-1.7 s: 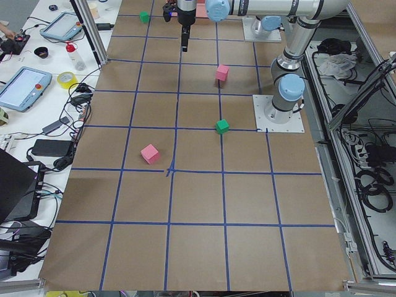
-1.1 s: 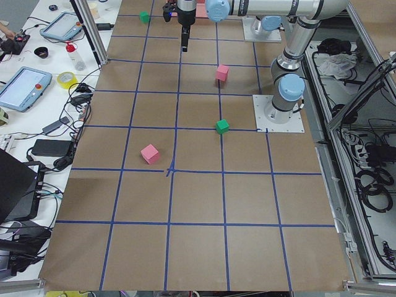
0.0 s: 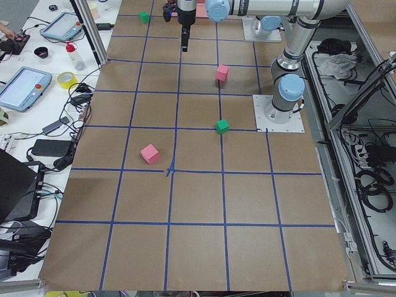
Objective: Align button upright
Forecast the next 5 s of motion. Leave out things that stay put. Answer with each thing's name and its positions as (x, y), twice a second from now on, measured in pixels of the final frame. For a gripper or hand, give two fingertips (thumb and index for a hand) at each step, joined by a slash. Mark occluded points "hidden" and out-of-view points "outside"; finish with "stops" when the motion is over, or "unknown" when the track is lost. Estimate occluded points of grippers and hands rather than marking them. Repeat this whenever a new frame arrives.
robot's right gripper: outside outside outside outside (188, 4)/outside (189, 9)/(190, 1) (190, 10)/(191, 4) (191, 4)/(191, 4) outside (194, 1)/outside (193, 5)/outside

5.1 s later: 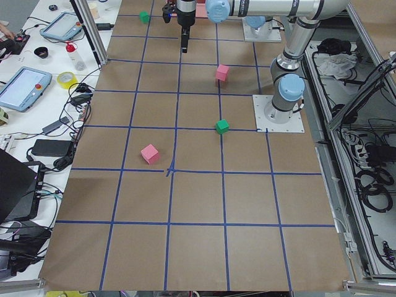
yellow-capped push button: hidden hidden hidden hidden hidden hidden hidden (159, 32) (161, 45) (161, 54) (161, 59)
robot's right gripper: (193, 6)/outside (196, 11)/(195, 4) (197, 12)/(197, 7) (195, 6)/(195, 3) outside outside (176, 3)/outside (167, 33)/(166, 29) (169, 52)/(167, 49) (167, 64)/(166, 60) (168, 67)/(167, 64)

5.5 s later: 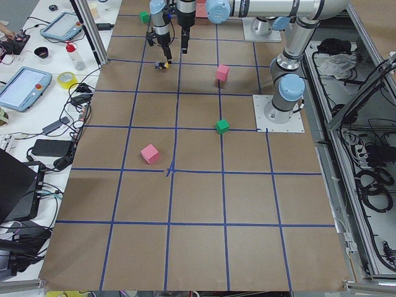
human hand: (11, 38)/(15, 37) (11, 39)/(15, 37) (11, 39)/(15, 37) (11, 39)/(15, 37) (11, 39)/(15, 37) (11, 39)/(15, 37) (11, 39)/(15, 37) (10, 39)/(14, 37) (7, 39)/(12, 37) (5, 37)/(10, 34) (4, 31)/(9, 28)
robot's left gripper: (185, 54)/(186, 42) (185, 56)/(186, 44) (180, 57)/(182, 46) (175, 57)/(177, 46) (174, 64)/(176, 53) (171, 68)/(174, 58) (167, 68)/(169, 58) (164, 68)/(166, 59) (163, 69)/(166, 60) stops
robot's right gripper: (170, 64)/(166, 56) (173, 42)/(170, 34) (177, 14)/(177, 6) outside outside outside stops

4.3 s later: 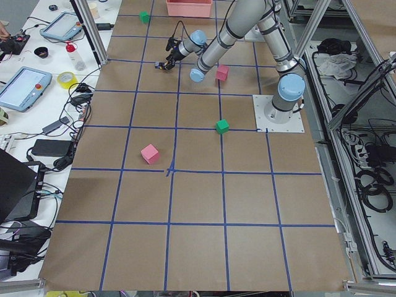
yellow-capped push button: (161, 65) (161, 64) (161, 64) (159, 59) (160, 56) (163, 57) (165, 58) (167, 60) (168, 63) (175, 57) (179, 54)
human hand: (6, 40)/(10, 37) (4, 34)/(9, 31) (3, 28)/(9, 25) stops
robot's left gripper: (163, 69)/(166, 61) (164, 69)/(166, 62) (164, 67)/(165, 63) (161, 62)/(163, 57) (163, 57)/(164, 53) (175, 58)/(176, 53) (173, 58)/(173, 53) (168, 62)/(167, 57) (168, 66)/(167, 61) (179, 56)/(176, 51) (181, 55)/(179, 50)

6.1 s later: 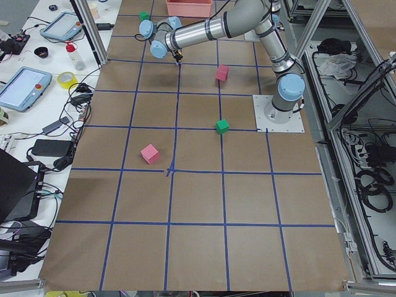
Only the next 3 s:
robot's left gripper: (181, 58)/(177, 50) (180, 53)/(176, 41) (184, 41)/(183, 28) (187, 40)/(189, 28) (182, 42)/(184, 31) (182, 45)/(184, 33) (183, 46)/(184, 34)

